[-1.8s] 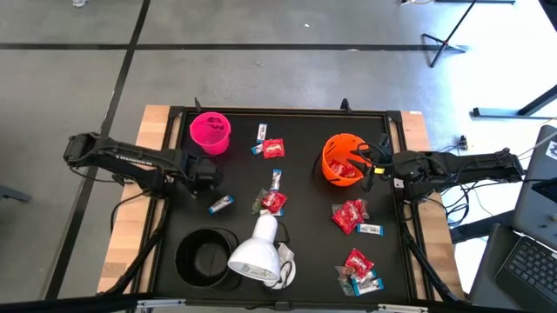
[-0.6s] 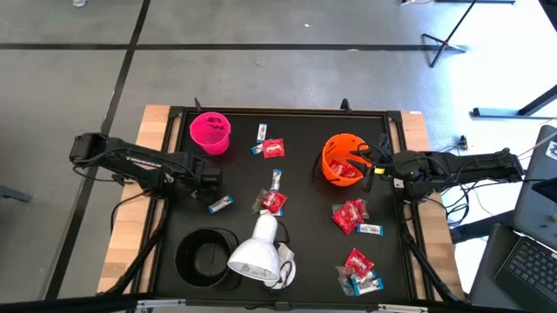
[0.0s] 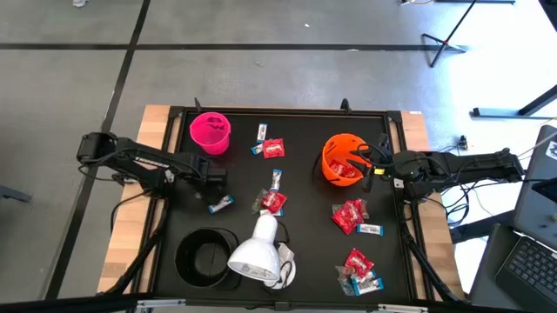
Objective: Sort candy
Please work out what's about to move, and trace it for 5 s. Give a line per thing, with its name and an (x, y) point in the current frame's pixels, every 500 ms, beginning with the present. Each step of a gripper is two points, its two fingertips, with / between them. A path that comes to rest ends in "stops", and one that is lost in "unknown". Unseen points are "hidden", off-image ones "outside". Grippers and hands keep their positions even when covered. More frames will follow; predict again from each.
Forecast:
small clear-wrapped candy: hidden (215, 193) hidden hidden hidden hidden hidden (213, 137) stops
left gripper: (214, 199)/(211, 201) (218, 190)/(215, 193) (218, 168)/(213, 170) (218, 146)/(212, 148) (219, 138)/(211, 140) (221, 151)/(212, 155) (224, 165)/(213, 170) (227, 189)/(216, 196) (229, 202)/(222, 212) (226, 203)/(222, 215) (224, 199)/(223, 207)

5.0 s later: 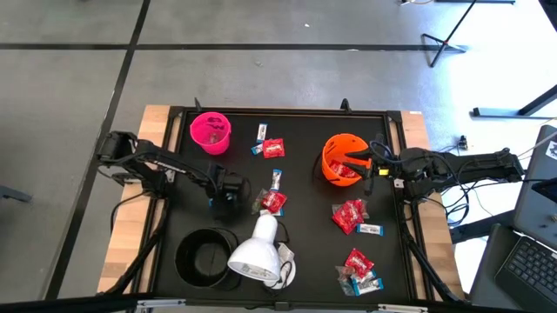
blue and white candy bar: (221, 200) (225, 189) (226, 188) (227, 190) (228, 191) (226, 191) (224, 192) (223, 193) (223, 193) (224, 192) (227, 190)
left gripper: (224, 199)/(223, 207) (229, 187)/(230, 194) (230, 184)/(231, 191) (231, 186)/(233, 193) (234, 187)/(235, 196) (237, 190)/(237, 200) (240, 193)/(239, 205) (241, 194)/(240, 208) (233, 191)/(232, 203) (229, 189)/(228, 199) (232, 188)/(231, 195)

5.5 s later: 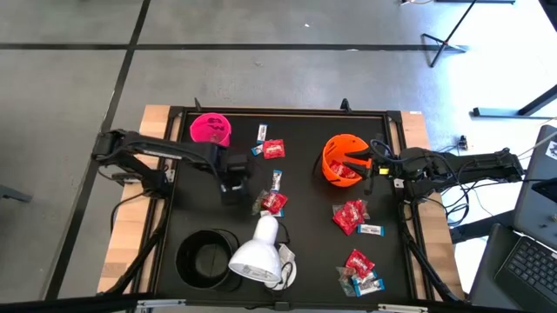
blue and white candy bar: (231, 188) (217, 190) (206, 231) (207, 255) (211, 261) stops
left gripper: (234, 186)/(233, 191) (218, 186)/(214, 191) (208, 228)/(203, 232) (208, 247)/(198, 253) (210, 224)/(199, 235) (213, 184)/(208, 197) (230, 180)/(228, 191) (252, 187)/(248, 197) (263, 190)/(258, 201) (265, 192)/(259, 204) (266, 195)/(260, 208)
right gripper: (344, 154)/(342, 163) (344, 154)/(342, 163) (344, 153)/(342, 162) (344, 153)/(342, 162) (344, 154)/(342, 163) (344, 154)/(342, 163) (344, 154)/(342, 163) (345, 152)/(342, 160) (348, 146)/(344, 154) (350, 141)/(346, 149) (349, 142)/(345, 150)

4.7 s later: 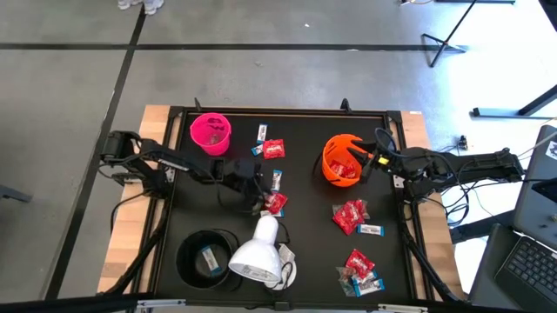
red candy packet: (274, 202) (275, 203) (275, 204) (275, 204) (275, 204) (274, 202) (273, 202) (272, 203) (273, 204) (276, 196) (279, 186)
clear-wrapped red candy: (268, 200) hidden hidden hidden hidden hidden hidden (269, 198) (270, 200) (276, 192) (282, 180)
left gripper: (265, 193)/(259, 205) (267, 196)/(260, 209) (270, 198)/(262, 211) (269, 197)/(262, 210) (268, 196)/(262, 210) (270, 196)/(264, 207) (269, 196)/(265, 205) (269, 193)/(263, 202) (270, 197)/(266, 203) (272, 192)/(270, 196) (275, 181)/(274, 184)
right gripper: (351, 141)/(346, 148) (349, 143)/(345, 151) (348, 143)/(344, 151) (347, 144)/(343, 153) (346, 147)/(343, 155) (346, 147)/(343, 155) (346, 147)/(343, 155) (346, 147)/(343, 155) (344, 148)/(342, 156) (344, 149)/(341, 156) (336, 152)/(333, 160)

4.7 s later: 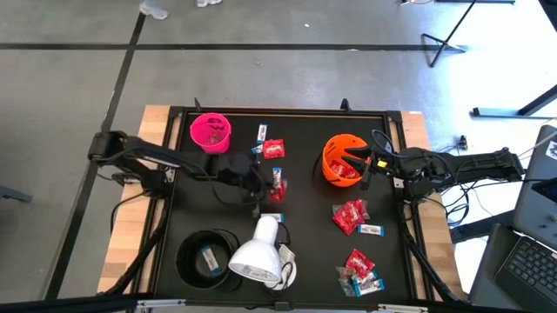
red candy packet: (278, 190) (280, 182) (281, 174) (282, 169) (283, 166) (282, 166) (282, 167) (283, 170) (282, 171) stops
clear-wrapped red candy: (280, 185) (283, 176) (285, 167) stops
left gripper: (273, 186)/(272, 190) (277, 177)/(275, 180) (279, 168)/(278, 171) (279, 163)/(279, 166) (279, 161)/(279, 163) (279, 161)/(279, 164) (280, 162)/(280, 165) (280, 164)/(280, 166) (280, 165)/(280, 168) stops
right gripper: (344, 149)/(341, 156) (329, 154)/(327, 163) (313, 158)/(311, 166) (301, 158)/(300, 166) (293, 161)/(293, 168) (289, 159)/(289, 165) (286, 160)/(286, 164) (290, 162)/(290, 165) stops

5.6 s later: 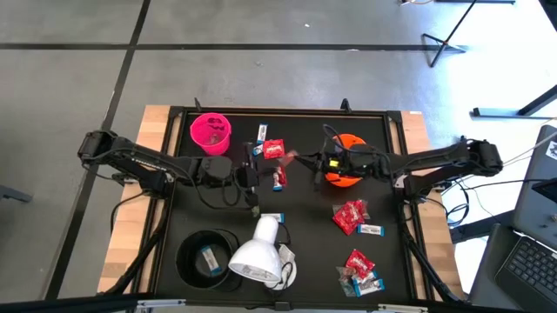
red candy packet: (280, 175) (278, 167) (275, 159) (274, 152) (275, 146) (277, 140) (273, 132) (261, 143) (262, 161) (264, 180) (265, 191)
clear-wrapped red candy: (288, 158) (291, 159) (293, 160) (300, 158) (312, 152) (319, 150) (293, 156) stops
left gripper: (276, 169)/(276, 172) (273, 163)/(273, 166) (271, 157)/(271, 160) (270, 151)/(270, 154) (271, 144)/(271, 146) (272, 136)/(272, 139) (269, 126)/(269, 130) (257, 139)/(256, 143) (260, 150)/(257, 156) (263, 161)/(259, 169) (265, 168)/(259, 177)
right gripper: (294, 156)/(294, 158) (297, 157)/(297, 159) (300, 158)/(300, 160) (306, 156)/(306, 158) (319, 149)/(318, 152) (326, 147)/(326, 150) (299, 153)/(299, 156) (293, 153)/(293, 156) (295, 152)/(295, 155) stops

